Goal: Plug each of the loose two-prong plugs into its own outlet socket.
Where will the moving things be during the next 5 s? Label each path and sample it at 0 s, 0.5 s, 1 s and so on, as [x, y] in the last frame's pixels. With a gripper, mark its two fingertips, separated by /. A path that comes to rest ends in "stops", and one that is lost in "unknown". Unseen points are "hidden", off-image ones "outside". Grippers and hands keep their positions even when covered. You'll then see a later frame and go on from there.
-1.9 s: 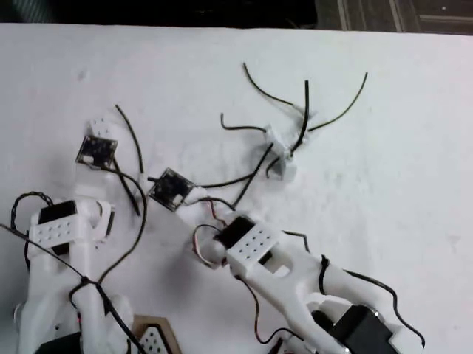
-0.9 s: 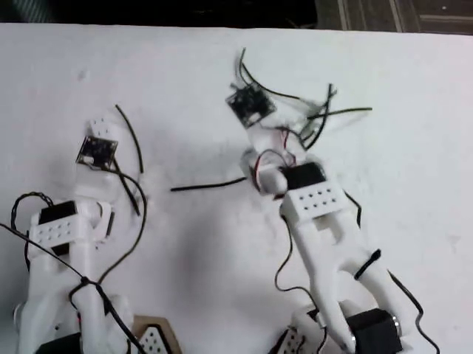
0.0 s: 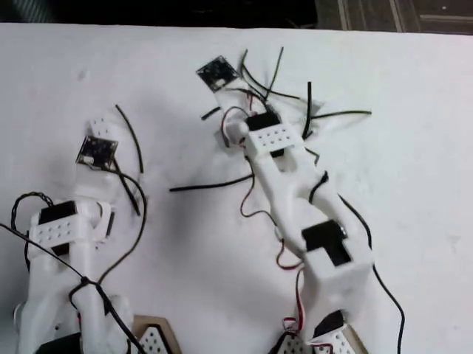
white outlet socket with black wire: [253, 118] [242, 125] stops
left gripper: [90, 188]/[103, 189] [90, 188]/[103, 189] [88, 178]/[104, 180] [85, 156]/[107, 162] [87, 146]/[110, 148] [90, 136]/[112, 136] [85, 138]/[102, 136] [73, 136]/[90, 140] [71, 138]/[85, 148] [98, 160]/[111, 172] [146, 202]/[156, 215]
right gripper: [231, 135]/[250, 122] [241, 151]/[262, 143] [265, 186]/[286, 181] [280, 203]/[301, 200] [282, 206]/[303, 202] [282, 206]/[303, 203] [282, 206]/[303, 203] [282, 206]/[303, 203] [286, 206]/[306, 202] stops

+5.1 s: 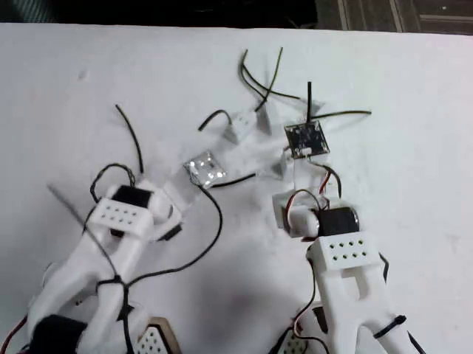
white outlet socket with black wire: hidden [181, 208] [181, 221] [186, 230] [189, 237] [186, 238] [190, 229] [195, 223] [198, 220] stops
left gripper: [155, 210]/[166, 223] [171, 201]/[182, 214] [171, 211]/[182, 224] [176, 223]/[187, 237] [179, 231]/[189, 245] [176, 232]/[187, 246] [177, 223]/[191, 240] [171, 205]/[188, 222] [150, 197]/[168, 212] [105, 205]/[123, 211] [61, 212]/[79, 211]
right gripper: [288, 204]/[309, 201] [287, 204]/[308, 201] [287, 204]/[308, 201] [287, 204]/[308, 201] [287, 204]/[308, 201] [287, 204]/[308, 201] [287, 204]/[308, 201] [287, 204]/[308, 201] [266, 205]/[287, 200] [213, 206]/[233, 197] [161, 207]/[179, 195]

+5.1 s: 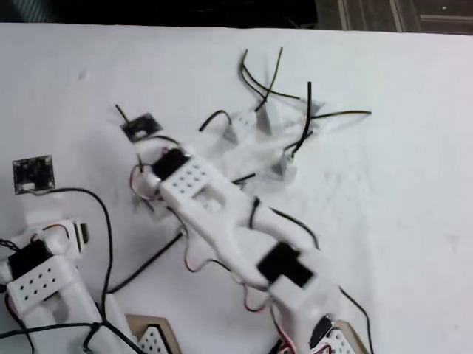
white two-prong plug with black wire: [142, 189] hidden hidden hidden hidden [234, 162] [277, 196] [285, 203] [284, 199] stops
white two-prong plug with black wire: [233, 131] [233, 131] [233, 131] hidden hidden hidden [255, 140] stops
right gripper: [150, 207]/[168, 194] [143, 200]/[159, 190] [135, 193]/[149, 185] [166, 182]/[180, 175] [196, 172]/[210, 164] [229, 170]/[243, 162] [272, 202]/[285, 195] [280, 211]/[295, 204] [279, 208]/[296, 200] stops

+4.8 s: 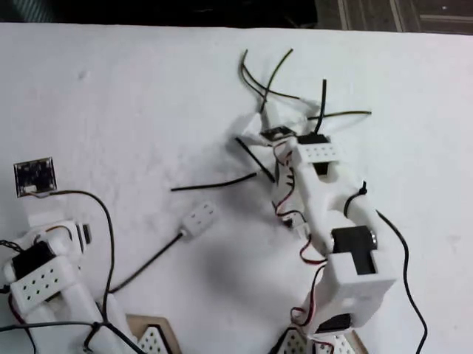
white two-prong plug with black wire: [285, 197] [288, 201] [290, 202] [285, 200] [277, 189] [267, 176] [265, 179] [261, 172] [259, 170] [255, 169] [255, 175]
right gripper: [279, 206]/[297, 197] [282, 207]/[299, 199] [284, 207]/[298, 201] [279, 205]/[293, 198] [272, 195]/[285, 188] [262, 182]/[277, 176] [260, 185]/[277, 178] [256, 179]/[273, 172] [253, 178]/[270, 170] [249, 175]/[264, 168] [249, 179]/[262, 172]

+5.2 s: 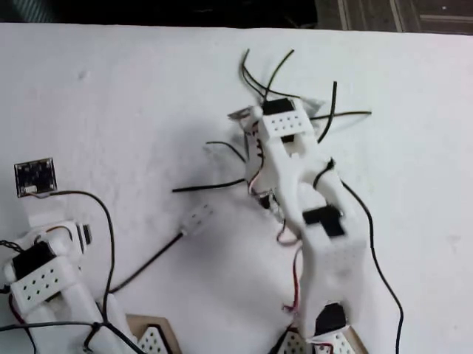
white two-prong plug with black wire: [255, 178] [233, 188] [218, 206] [203, 206] [203, 206] [206, 209] [209, 213] [210, 214] [209, 213] stops
right gripper: [249, 181]/[262, 175] [228, 193]/[241, 185] [213, 211]/[225, 202] [198, 211]/[210, 201] [198, 211]/[210, 201] [201, 214]/[213, 204] [204, 217]/[216, 207] [205, 219]/[217, 209] [205, 218]/[217, 208] stops

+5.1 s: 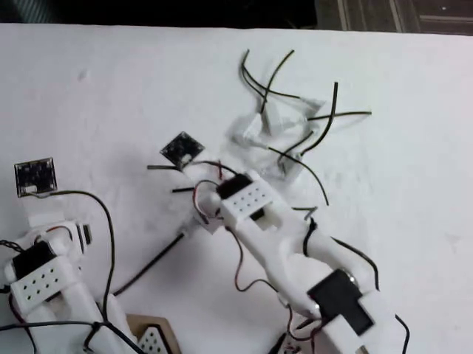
white two-prong plug with black wire: [208, 209] [223, 174] [238, 149] [251, 157] [256, 178] stops
white outlet socket with black wire: [199, 220] [208, 188] [223, 160] [238, 154] [239, 163] stops
left gripper: [54, 215]/[72, 212] [54, 215]/[72, 212] [55, 215]/[73, 212] [61, 213]/[78, 211] [78, 208]/[94, 208] [102, 203]/[114, 205] [115, 206]/[126, 209] [123, 214]/[133, 218] [130, 223]/[139, 226] [132, 228]/[141, 232] [133, 232]/[142, 235]
right gripper: [203, 215]/[215, 205] [219, 180]/[231, 170] [233, 154]/[246, 146] [246, 152]/[263, 144] [258, 171]/[278, 162] [269, 202]/[287, 194] [277, 218]/[292, 212] [281, 224]/[295, 220] [286, 231]/[297, 228] [287, 234]/[297, 231] [287, 235]/[297, 232]

